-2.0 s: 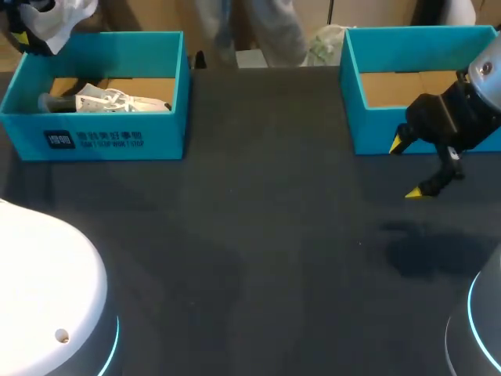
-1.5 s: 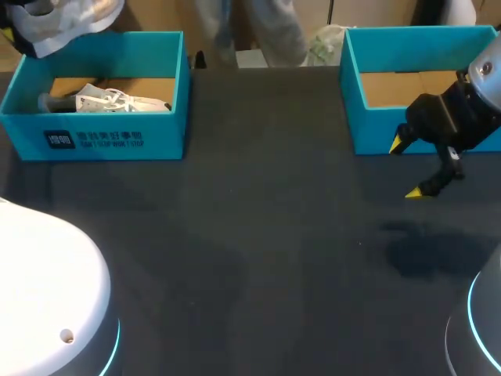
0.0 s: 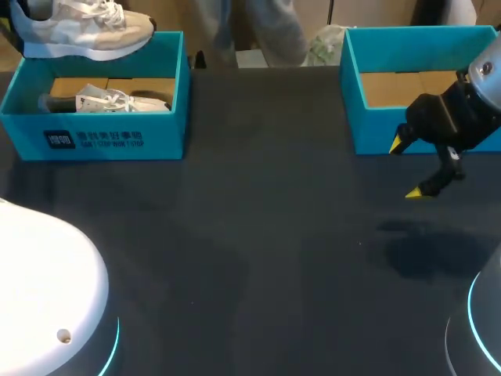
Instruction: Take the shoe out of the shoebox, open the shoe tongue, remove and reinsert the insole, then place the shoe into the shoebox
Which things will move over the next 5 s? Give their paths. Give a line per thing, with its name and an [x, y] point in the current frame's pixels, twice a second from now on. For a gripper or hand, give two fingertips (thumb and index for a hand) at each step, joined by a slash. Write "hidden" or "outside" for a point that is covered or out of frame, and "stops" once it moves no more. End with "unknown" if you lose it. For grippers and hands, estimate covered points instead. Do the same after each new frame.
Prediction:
white and beige sneaker: [82, 27] [89, 33] [94, 43] [103, 53] [111, 63] [116, 71] [117, 79] stops
human hand: outside outside outside outside outside outside outside outside outside [159, 34]/[151, 44] [196, 38]/[188, 50]
robot's left gripper: [20, 29]/[12, 28] [29, 35]/[21, 34] [37, 45]/[30, 44] [49, 56]/[42, 55] [58, 67]/[51, 66] [66, 77]/[60, 77] [69, 84]/[62, 83] [78, 84]/[55, 82] [73, 71]/[51, 69] [66, 55]/[36, 54] [54, 43]/[14, 42]

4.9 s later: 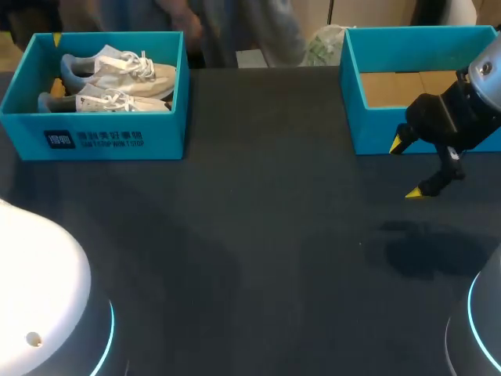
white sneaker with black N logo: [105, 112] [105, 112] [105, 112] [105, 112] [105, 112] [105, 112] [105, 112] [104, 112] [101, 108] [93, 90] [82, 59]
human hand: [200, 39]/[193, 52] [177, 35]/[169, 45] [153, 30]/[145, 39] [147, 28]/[139, 37] [145, 28]/[136, 37] [148, 28]/[140, 37] [204, 34]/[195, 45] [264, 40]/[257, 54] [287, 38]/[287, 55] outside outside
robot's left gripper: [54, 43]/[15, 42] [51, 53]/[11, 50] [45, 73]/[5, 69] [48, 85]/[15, 83] [53, 94]/[30, 92] [55, 105]/[33, 104] [55, 114]/[34, 113] [53, 123]/[38, 122] [46, 123]/[39, 122] [34, 95]/[27, 94] [20, 62]/[12, 61]

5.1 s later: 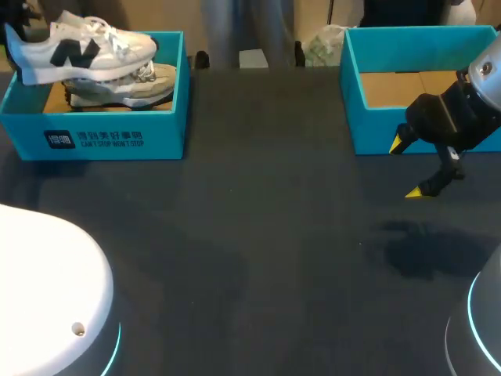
white sneaker with black N logo: [79, 52] [75, 42] [77, 42] [92, 47] [116, 56] [150, 76] [192, 103] [233, 130] [254, 158] [265, 174] [265, 210]
robot's left gripper: [16, 56]/[8, 55] [9, 47]/[1, 46] [10, 47]/[2, 47] [15, 54]/[7, 53] [43, 66]/[34, 66] [85, 91]/[76, 92] [124, 118]/[115, 118] [157, 145]/[148, 145] [176, 169]/[167, 169] [190, 183]/[181, 183] [189, 214]/[181, 214]

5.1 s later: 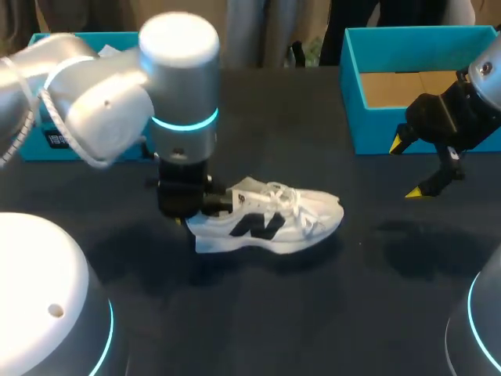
white sneaker with black N logo: [265, 218] [262, 234] stops
robot's left gripper: [190, 221]/[182, 221] [192, 235]/[184, 234] [205, 231]/[176, 228] [209, 212]/[165, 214] [179, 204]/[135, 218] [173, 201]/[131, 219] [150, 189]/[114, 218] [127, 191]/[99, 226] [116, 200]/[99, 239] [113, 206]/[98, 245] [111, 201]/[97, 239]

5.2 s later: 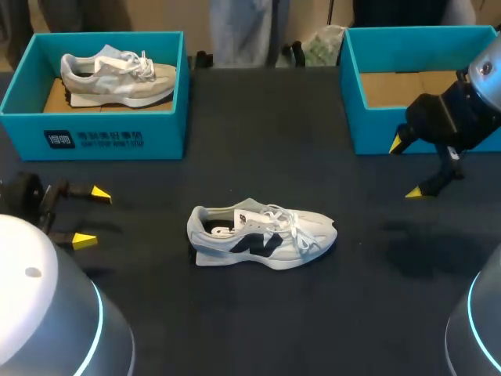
human hand: outside [236, 46]/[247, 56] [246, 67]/[256, 69] [251, 72]/[259, 68] stops
robot's left gripper: [111, 203]/[98, 238] [127, 206]/[116, 240] [154, 209]/[146, 243] [177, 212]/[171, 246] [178, 212]/[172, 246] [182, 213]/[176, 248] [195, 214]/[191, 249] [208, 217]/[205, 251] [218, 221]/[217, 255] [222, 226]/[221, 257] [223, 226]/[221, 257]

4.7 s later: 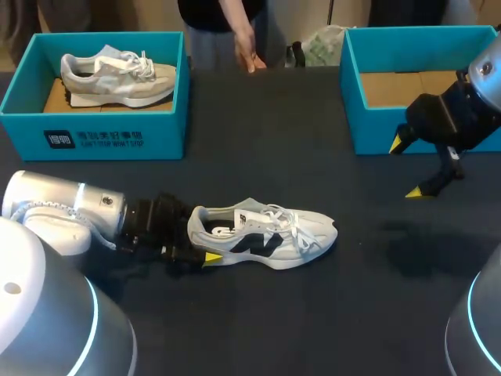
robot's right gripper: [410, 197]/[395, 157] [410, 197]/[395, 157] [391, 185]/[390, 145] [351, 179]/[374, 146] [302, 174]/[341, 150] [258, 176]/[303, 159] [238, 199]/[283, 179] [234, 199]/[278, 177] [228, 201]/[273, 193] [229, 215]/[273, 209] [228, 229]/[270, 220]

